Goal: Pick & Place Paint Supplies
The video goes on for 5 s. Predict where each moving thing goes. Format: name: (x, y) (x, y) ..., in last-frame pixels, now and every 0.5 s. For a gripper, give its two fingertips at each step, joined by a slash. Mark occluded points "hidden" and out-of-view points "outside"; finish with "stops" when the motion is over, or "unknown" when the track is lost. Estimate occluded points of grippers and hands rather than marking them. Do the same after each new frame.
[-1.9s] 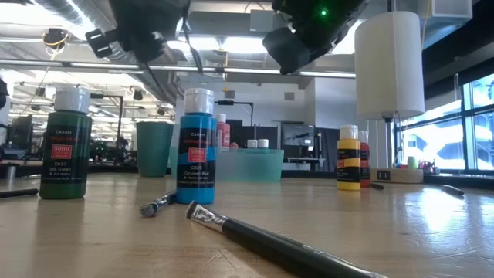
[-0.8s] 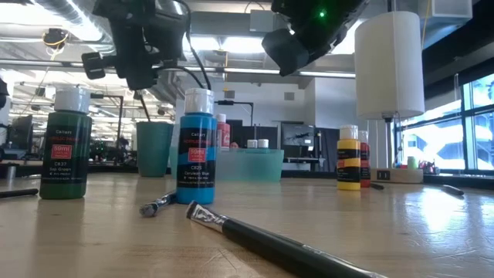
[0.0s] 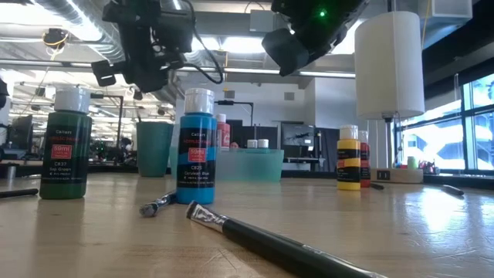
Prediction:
robot's left gripper: (144, 89)/(141, 90) (147, 81)/(139, 83) (145, 70)/(142, 76) (96, 94)/(101, 96) (84, 100)/(91, 102) (72, 102)/(76, 103) (49, 85)/(46, 82) (56, 86)/(50, 83) (32, 26)/(23, 0) outside outside
robot's right gripper: (283, 74)/(283, 74) (283, 74)/(283, 74) (284, 76)/(284, 76) (283, 75)/(283, 75) (283, 75)/(283, 75) (283, 78)/(283, 78) (280, 80)/(280, 80) (279, 81)/(280, 81) (279, 81)/(279, 81) (278, 83)/(278, 83) (266, 85)/(266, 85)

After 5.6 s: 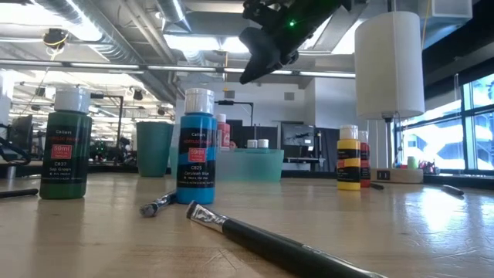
robot's right gripper: (242, 82)/(242, 82) (240, 82)/(240, 82) (236, 81)/(236, 81) stops

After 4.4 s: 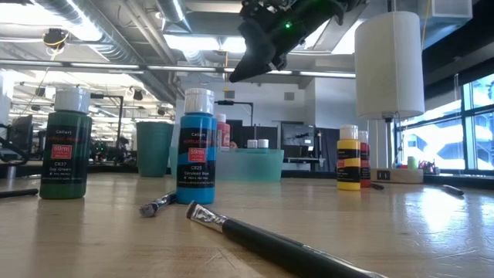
pink paint bottle: hidden hidden hidden (39, 80) (101, 88) (155, 82) (207, 72) (229, 76) (227, 103) (224, 116) (219, 124)
robot's left gripper: outside outside outside (28, 23)/(21, 14) (99, 54)/(97, 51) (147, 52)/(145, 50) (195, 45)/(194, 43) (214, 50)/(214, 49) (217, 79)/(217, 77) (212, 93)/(213, 92) (210, 100)/(211, 98)
robot's right gripper: (232, 80)/(232, 80) (233, 83)/(233, 83) (232, 81)/(232, 81) (232, 81)/(232, 81) (226, 72)/(226, 72) (228, 55)/(228, 55) (247, 20)/(247, 20) (253, 26)/(253, 26) (255, 27)/(255, 27) (258, 31)/(258, 31) (258, 31)/(258, 31)

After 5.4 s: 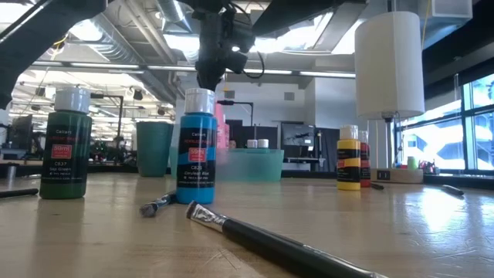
pink paint bottle: (215, 129) (213, 139) (213, 142) (215, 143) stops
robot's left gripper: (207, 104)/(207, 102) (207, 117)/(207, 115) (207, 118)/(207, 115) (211, 118)/(212, 115) (213, 119)/(214, 116) (211, 118)/(212, 117) (213, 115)/(211, 116) (209, 115)/(205, 115) (208, 108)/(205, 109) (205, 59)/(207, 53) (183, 10)/outside
robot's right gripper: (258, 31)/(258, 31) (259, 32)/(259, 32) (260, 34)/(260, 34) (261, 35)/(261, 35) (261, 35)/(261, 35) (262, 36)/(262, 36) (262, 36)/(262, 36) (263, 37)/(263, 37) (264, 39)/(264, 39) (278, 44)/(278, 44) (394, 117)/(394, 117)

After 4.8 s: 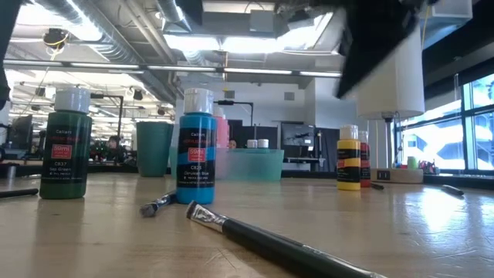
robot's left gripper: (198, 25)/(198, 13) (155, 22)/(150, 13) (141, 21)/(131, 11) (125, 34)/(105, 21) (119, 29)/(99, 15) (119, 30)/(98, 16) (116, 33)/(94, 20) stops
robot's right gripper: (339, 95)/(339, 96) (448, 119)/(448, 119) (463, 118)/(470, 116) outside outside (459, 61)/(489, 62) (457, 93)/outside (442, 118)/(489, 123) (420, 130)/(463, 134) (417, 166)/(461, 170) (417, 182)/(459, 184)

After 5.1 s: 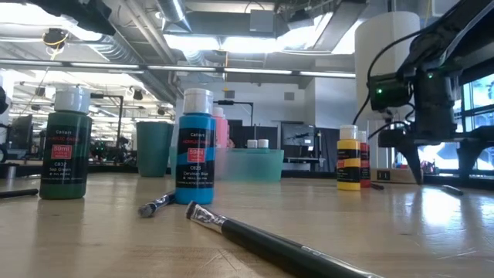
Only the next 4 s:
black-handled paintbrush: (448, 189) (448, 189) (448, 189) (448, 189) (448, 189) (454, 190) (457, 190) (464, 190) (467, 190)
robot's right gripper: (419, 185)/(462, 186) (419, 187)/(460, 188) (420, 187)/(461, 188) (430, 193)/(470, 194) (433, 192)/(456, 193) (441, 192)/(447, 193) (441, 192)/(444, 192) (440, 190)/(442, 190) (438, 184)/(439, 184)

